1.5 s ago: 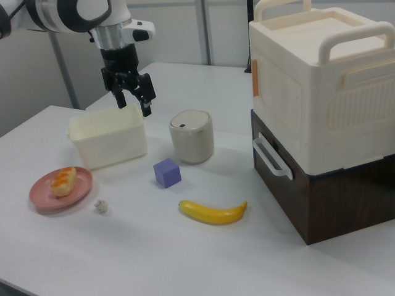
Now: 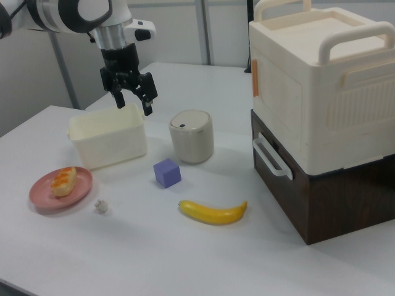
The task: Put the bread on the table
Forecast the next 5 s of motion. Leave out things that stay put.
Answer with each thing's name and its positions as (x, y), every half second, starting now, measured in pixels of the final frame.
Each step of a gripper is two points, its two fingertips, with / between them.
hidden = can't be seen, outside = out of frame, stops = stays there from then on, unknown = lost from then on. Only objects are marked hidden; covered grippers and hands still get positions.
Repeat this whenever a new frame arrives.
bread roll: (64, 182) (64, 182) (64, 182) (64, 182) (64, 182) (64, 182) (64, 182) (67, 183) (73, 186) (91, 188) (111, 190)
pink plate: (61, 188) (61, 188) (61, 188) (61, 188) (61, 188) (61, 188) (61, 188) (63, 188) (69, 189) stops
gripper: (149, 114)/(124, 108) (147, 116)/(122, 110) (134, 131)/(108, 129) (99, 158)/(72, 166) (76, 170)/(50, 181) (66, 172)/(44, 175) (64, 180)/(43, 183) (68, 181)/(55, 183) (72, 186)/(70, 187) (65, 172)/(62, 172) (117, 175)/(114, 175)

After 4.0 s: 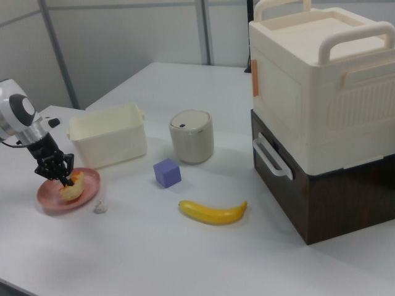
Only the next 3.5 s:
bread roll: (73, 186) (92, 188) (112, 190) (127, 194) (129, 205) (131, 211) stops
gripper: (71, 186)/(69, 187) (66, 171)/(63, 172) (118, 175)/(116, 176) (130, 189)/(124, 191) (140, 167)/(114, 177) (153, 136)/(128, 134) (170, 112)/(147, 104) (154, 110)/(130, 101)

